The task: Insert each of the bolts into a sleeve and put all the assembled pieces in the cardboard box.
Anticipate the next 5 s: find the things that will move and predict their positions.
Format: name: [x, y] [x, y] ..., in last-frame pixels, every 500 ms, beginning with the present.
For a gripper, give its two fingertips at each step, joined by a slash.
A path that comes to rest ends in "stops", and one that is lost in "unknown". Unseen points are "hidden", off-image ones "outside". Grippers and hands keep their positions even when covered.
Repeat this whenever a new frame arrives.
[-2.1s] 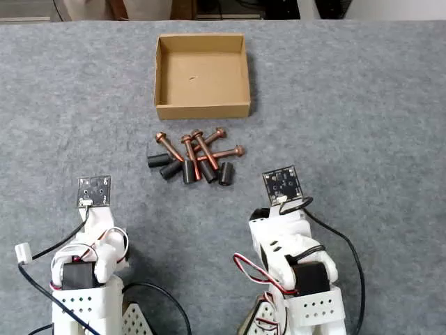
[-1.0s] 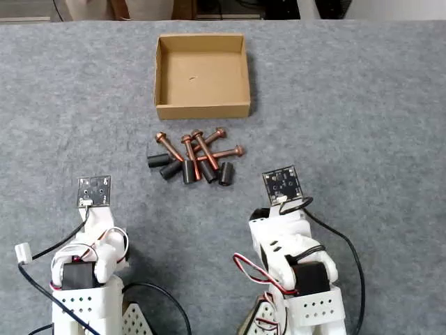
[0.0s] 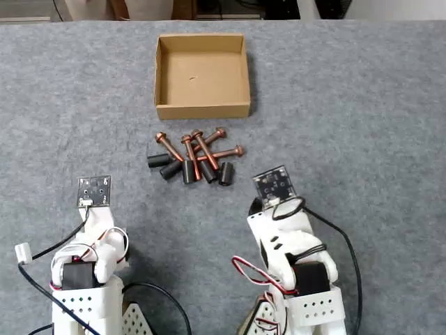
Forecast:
black sleeve: [226, 174] [226, 174] hidden [226, 174] [226, 174] [226, 174] [226, 174] [226, 174] [239, 155] [255, 139] [276, 136]
left gripper: [120, 251]/[127, 251] [110, 188]/[116, 186] [53, 200]/[59, 195] [70, 209]/[74, 202] [93, 205]/[96, 197] [98, 204]/[102, 195] [98, 204]/[102, 195] [96, 200]/[101, 193] [119, 179]/[139, 162] [141, 161]/[171, 139] [158, 155]/[176, 141]
right gripper: [254, 201]/[262, 199] [261, 188]/[269, 186] [220, 169]/[236, 163] [212, 179]/[230, 178] [212, 181]/[232, 180] [212, 180]/[233, 177] [219, 177]/[234, 175] [220, 177]/[234, 175] [232, 158]/[247, 156] [248, 142]/[262, 140] [269, 138]/[283, 137]

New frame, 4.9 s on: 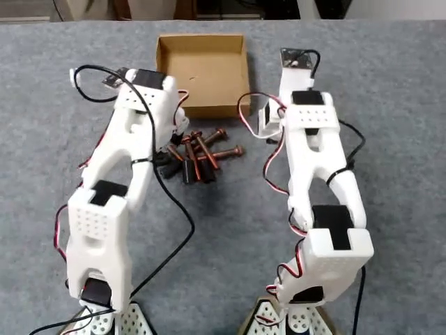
copper bolt: [169, 147] [169, 147] [171, 148] [170, 145] [161, 120] [153, 87] [172, 90] [191, 94] [181, 117] [189, 125] [201, 127]
black sleeve: [276, 136] hidden hidden hidden hidden [248, 157] [231, 157] [214, 156] stops
left gripper: [157, 156]/[177, 141] [160, 151]/[174, 140] [162, 150]/[172, 141] [162, 143]/[170, 137] [153, 111]/[163, 106] [145, 72]/[157, 68] [164, 76]/[177, 73] [183, 80]/[197, 79] [171, 103]/[188, 103] [178, 110]/[196, 111] [192, 111]/[208, 114]
right gripper: [269, 140]/[284, 138] [268, 134]/[283, 133] [268, 134]/[283, 133] [268, 131]/[283, 129] [262, 126]/[278, 122] [240, 162]/[257, 153] [222, 161]/[240, 151] [204, 160]/[222, 150] stops

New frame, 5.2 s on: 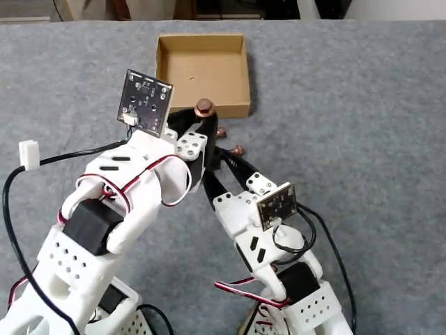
copper bolt: [206, 127] [207, 132] [211, 141] [214, 148] [215, 158] [225, 106] [219, 64] [208, 62] [203, 71] [199, 79] [189, 82]
black sleeve: [213, 157] [213, 157] [214, 157] hidden [214, 158] [225, 106] [219, 64] [208, 63] [203, 72] [199, 81] [189, 83]
left gripper: [197, 112]/[213, 115] [199, 117]/[215, 121] [203, 126]/[221, 131] [202, 128]/[223, 133] [192, 126]/[217, 132] [104, 112]/[116, 115] [76, 126]/[87, 127] [74, 134]/[86, 133] [73, 140]/[87, 138] [71, 147]/[88, 143] [98, 169]/[106, 165]
right gripper: [203, 160]/[220, 150] [203, 160]/[221, 150] [204, 160]/[222, 150] [204, 160]/[223, 150] [204, 161]/[224, 151] [214, 107]/[235, 100] [208, 66]/[228, 61] [203, 68]/[221, 62] [207, 79]/[225, 75] [211, 91]/[229, 87] [198, 152]/[217, 145]

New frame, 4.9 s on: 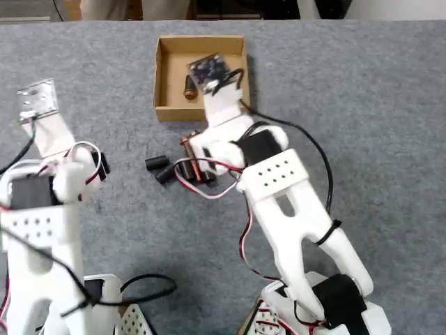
copper bolt: [191, 82] [182, 81] stops
black sleeve: [191, 84] [181, 82] [178, 82] [178, 82] [178, 82] [178, 82] [178, 82] hidden hidden hidden [178, 82]
black sleeve: [206, 171] hidden [206, 171] [207, 171] [212, 168] [220, 162] [274, 144] [282, 148] stops
left gripper: [96, 167]/[105, 163] [103, 177]/[111, 172] [103, 177]/[111, 172] [103, 177]/[111, 172] [112, 164]/[122, 157] [127, 143]/[139, 133] [155, 153]/[182, 137] [173, 153]/[195, 139] [174, 153]/[194, 141] [174, 153]/[194, 143] [175, 153]/[193, 144]
right gripper: [199, 145]/[219, 139] [193, 177]/[211, 171] [192, 180]/[212, 174] [196, 178]/[214, 174] [204, 173]/[219, 170] [214, 167]/[228, 163] [267, 149]/[282, 148] [276, 152]/[291, 151] stops

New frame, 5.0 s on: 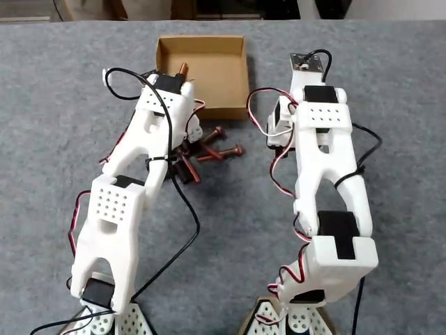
copper bolt: [187, 163] [184, 168] [183, 170] [181, 169] [183, 150] [172, 120] [155, 99] [167, 98] [190, 118] [196, 126] [194, 121]
copper bolt: [204, 146] [195, 156] [196, 166] [196, 165] [195, 165] [195, 164] [194, 164] [194, 164] hidden hidden hidden
copper bolt: [206, 142] [200, 147] stops
black sleeve: [281, 148] [281, 148] [281, 148] [281, 148] [278, 150] [268, 152] [231, 153] [207, 155] [203, 157] stops
black sleeve: [183, 172] [180, 175] [177, 179] [175, 182] [174, 184] [174, 184] [174, 184] [174, 184] hidden hidden hidden
black sleeve: [164, 174] [162, 175] [159, 179] hidden hidden [154, 183] [154, 183] hidden hidden hidden hidden
left gripper: [175, 153]/[193, 144] [172, 157]/[191, 151] [170, 163]/[189, 160] [171, 163]/[185, 160] [177, 141]/[187, 139] [166, 106]/[179, 106] [148, 86]/[164, 87] [159, 86]/[176, 88] [181, 107]/[199, 111] [188, 116]/[203, 119] [185, 110]/[200, 114]
right gripper: [275, 152]/[289, 151] [275, 152]/[289, 151] [275, 152]/[289, 151] [275, 152]/[289, 151] [271, 154]/[286, 151] [259, 157]/[276, 151] [221, 156]/[241, 149] [198, 156]/[217, 149] [194, 160]/[213, 152] stops

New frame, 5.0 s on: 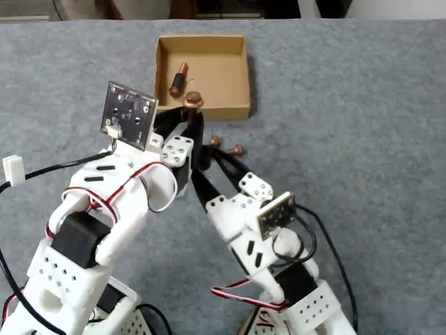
copper bolt: [194, 121] [199, 123] [203, 125] [201, 134] [193, 148] [198, 150] [205, 151] [211, 151] [217, 151] [208, 118] [199, 84]
black sleeve: [203, 157] [204, 158] [204, 159] [204, 160] [202, 162] hidden hidden hidden [218, 152] [209, 119] [199, 85]
left gripper: [185, 110]/[200, 114] [190, 113]/[204, 116] [194, 115]/[209, 119] [192, 124]/[208, 127] [183, 137]/[202, 140] [189, 139]/[207, 142] [169, 140]/[186, 143] [130, 139]/[144, 141] [91, 139]/[103, 140] [87, 150]/[97, 150] [91, 161]/[100, 160]
right gripper: [193, 161]/[211, 149] [194, 162]/[212, 151] [195, 164]/[213, 153] [195, 165]/[213, 154] [194, 165]/[211, 155] [195, 166]/[212, 157] [198, 164]/[216, 155] [202, 158]/[222, 150] [207, 153]/[227, 145] [199, 121]/[218, 113] [190, 89]/[208, 82]

